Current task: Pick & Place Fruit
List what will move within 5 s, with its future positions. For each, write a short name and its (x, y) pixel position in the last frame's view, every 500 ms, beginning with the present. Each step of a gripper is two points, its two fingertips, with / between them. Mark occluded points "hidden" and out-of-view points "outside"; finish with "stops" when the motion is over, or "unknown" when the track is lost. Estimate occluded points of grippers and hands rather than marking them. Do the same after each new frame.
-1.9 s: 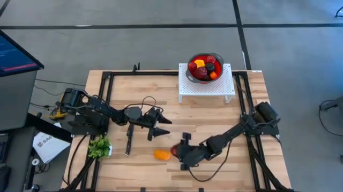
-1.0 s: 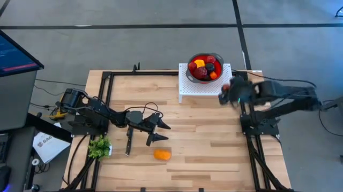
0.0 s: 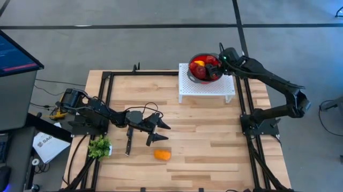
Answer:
oblong orange fruit: (162, 155) (162, 155) (162, 155) (162, 155) (163, 158) (165, 162) (167, 161) (168, 161) (167, 161) (167, 157) (170, 139)
robot's left gripper: (171, 130)/(169, 139) (171, 130)/(169, 139) (171, 130)/(168, 139) (165, 139)/(161, 148) (160, 148)/(155, 160) (165, 151)/(160, 163) (165, 151)/(161, 161) (165, 151)/(161, 161) (164, 154)/(160, 164) (161, 148)/(158, 159) (150, 130)/(149, 140)
robot's right gripper: (214, 68)/(221, 66) (214, 67)/(221, 65) (212, 64)/(218, 61) (189, 119)/(190, 115) (169, 151)/(170, 147) (167, 149)/(168, 145) (169, 154)/(169, 150) (166, 167)/(168, 153) (164, 170)/(168, 157) (170, 165)/(172, 159) (172, 143)/(174, 137)

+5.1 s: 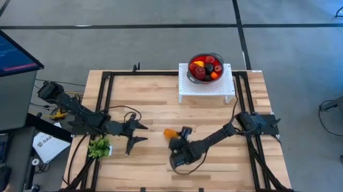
oblong orange fruit: (171, 134) (184, 129) (179, 124) (168, 130) (168, 132) (167, 133) (167, 133) (167, 133) (167, 134) (167, 134) (175, 136)
robot's left gripper: (148, 129)/(148, 138) (150, 129)/(149, 138) (166, 122)/(165, 134) (170, 125)/(169, 136) (171, 128)/(170, 135) (170, 129)/(169, 137) (170, 129)/(169, 137) (170, 129)/(169, 137) (170, 130)/(169, 137) (170, 130)/(168, 138) (167, 126)/(165, 138)
robot's right gripper: (174, 138)/(176, 133) (186, 134)/(188, 128) (177, 130)/(179, 123) (167, 136)/(168, 128) (172, 139)/(175, 129) (166, 141)/(169, 130) (159, 140)/(162, 130) (161, 141)/(164, 131) (161, 141)/(165, 132) (161, 140)/(164, 133) (168, 140)/(172, 133)

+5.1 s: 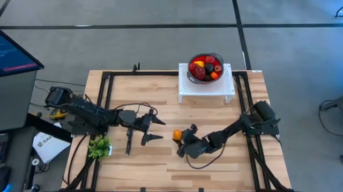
oblong orange fruit: (177, 136) (202, 98) (214, 70) (213, 71) (212, 74) (211, 75) stops
robot's left gripper: (166, 125)/(164, 137) (162, 125)/(160, 137) (162, 125)/(160, 137) (162, 125)/(160, 137) (162, 125)/(160, 137) (162, 125)/(160, 137) (162, 124)/(161, 136) (162, 125)/(161, 136) (156, 126)/(156, 138) (125, 136)/(131, 143) (125, 137)/(129, 141)
robot's right gripper: (172, 139)/(176, 133) (199, 96)/(205, 91) (208, 72)/(216, 69) (205, 71)/(215, 68) (206, 67)/(216, 63) (215, 76)/(219, 74) (217, 71)/(217, 71) (216, 73)/(217, 73) (197, 98)/(198, 98) (183, 127)/(183, 127) (185, 127)/(185, 127)

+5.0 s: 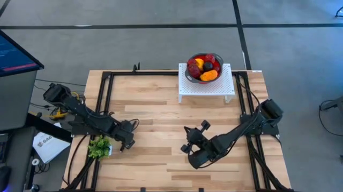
black knife: (128, 137) (147, 139) (166, 142) (173, 143) (173, 143) (173, 143) (174, 138) (174, 133) (167, 139) (164, 140) (164, 139)
robot's left gripper: (125, 137)/(129, 141) (137, 136)/(138, 137) (162, 134)/(162, 135) (164, 138)/(164, 139) (171, 140)/(170, 148) (167, 139)/(167, 145) (165, 136)/(165, 138) (169, 129)/(169, 132) (167, 136)/(165, 140) stops
robot's right gripper: (185, 127)/(185, 127) (192, 132)/(192, 132) (176, 149)/(180, 145) (179, 151)/(185, 143) (179, 148)/(184, 139) (183, 159)/(188, 149) (187, 162)/(192, 153) (188, 164)/(193, 155) (158, 153)/(162, 143) (153, 143)/(157, 135) (157, 139)/(158, 135)

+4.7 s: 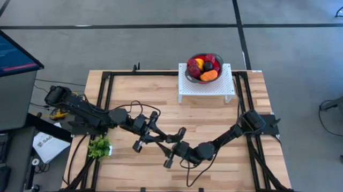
black knife: (164, 139) (163, 139) (189, 137) (192, 139) (175, 159) (185, 113) (222, 75) (223, 77) stops
robot's left gripper: (166, 136)/(164, 140) (167, 134)/(163, 141) (170, 127)/(167, 140) (168, 132)/(165, 144) (159, 131)/(156, 142) (153, 127)/(151, 138) stops
robot's right gripper: (156, 141)/(159, 134) (158, 137)/(160, 134) (182, 137)/(185, 134) (185, 138)/(188, 135) (170, 155)/(172, 151) (183, 126)/(185, 123) (224, 97)/(227, 96) (227, 90)/(231, 90) (226, 91)/(229, 90) (225, 90)/(229, 89) (225, 88)/(232, 87)

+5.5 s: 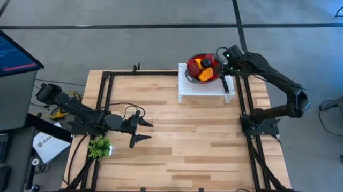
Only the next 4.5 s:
robot's right gripper: (224, 71)/(226, 71) (221, 70)/(222, 70) (218, 72)/(218, 72) (226, 81)/(226, 81) (209, 116)/(209, 116) (209, 121)/(209, 121) (223, 117)/(223, 117) (222, 120)/(222, 120) (217, 118)/(217, 118) (216, 117)/(216, 117)

